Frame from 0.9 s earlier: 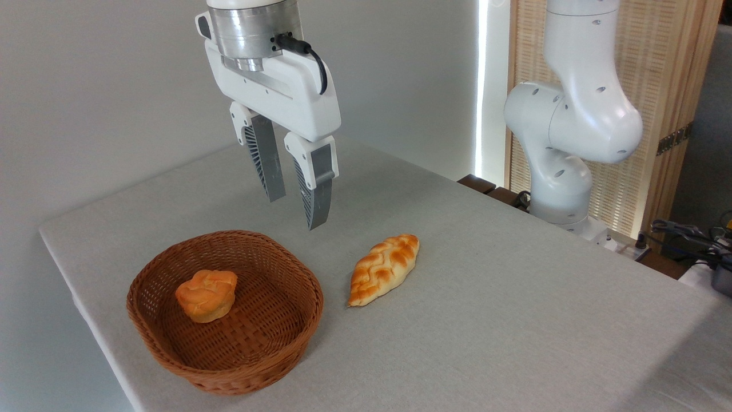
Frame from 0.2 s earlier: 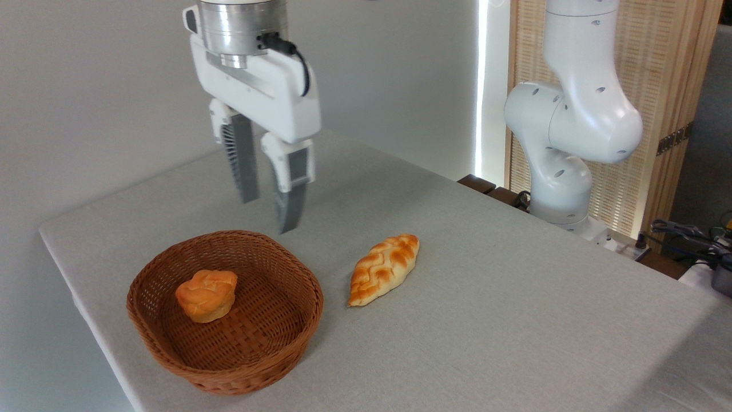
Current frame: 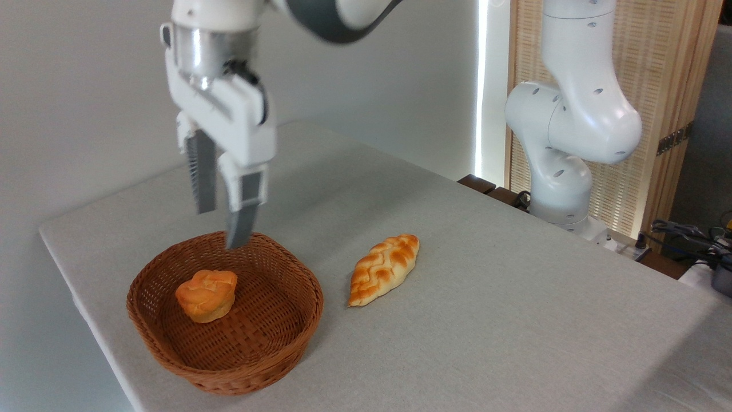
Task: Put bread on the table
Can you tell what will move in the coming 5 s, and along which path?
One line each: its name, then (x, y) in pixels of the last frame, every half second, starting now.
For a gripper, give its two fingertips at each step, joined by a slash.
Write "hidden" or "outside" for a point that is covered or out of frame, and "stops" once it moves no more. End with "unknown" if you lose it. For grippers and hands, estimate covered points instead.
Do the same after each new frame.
round orange bread bun: (207, 295) (207, 295) (207, 295) (207, 296) (207, 298) (217, 287) (265, 246) (305, 233) (342, 223) (339, 229) (339, 229)
robot gripper: (236, 246)/(206, 211) (206, 287)/(186, 252) (216, 301)/(202, 267) (214, 302)/(204, 271) (210, 298)/(207, 282) (220, 283)/(215, 270) (271, 240)/(260, 228) (309, 230)/(300, 219) (336, 229)/(327, 206) (313, 228)/(294, 197) (278, 223)/(247, 192)

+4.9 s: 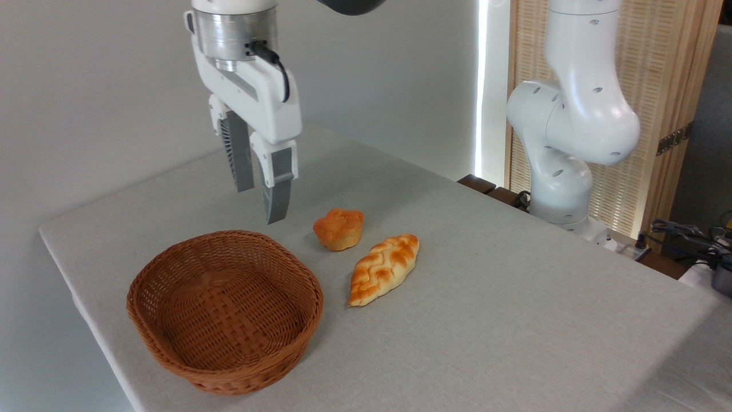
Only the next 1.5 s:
robot gripper: (274, 222)/(244, 190) (292, 225)/(260, 198) (291, 224)/(260, 197) (295, 219)/(258, 193)

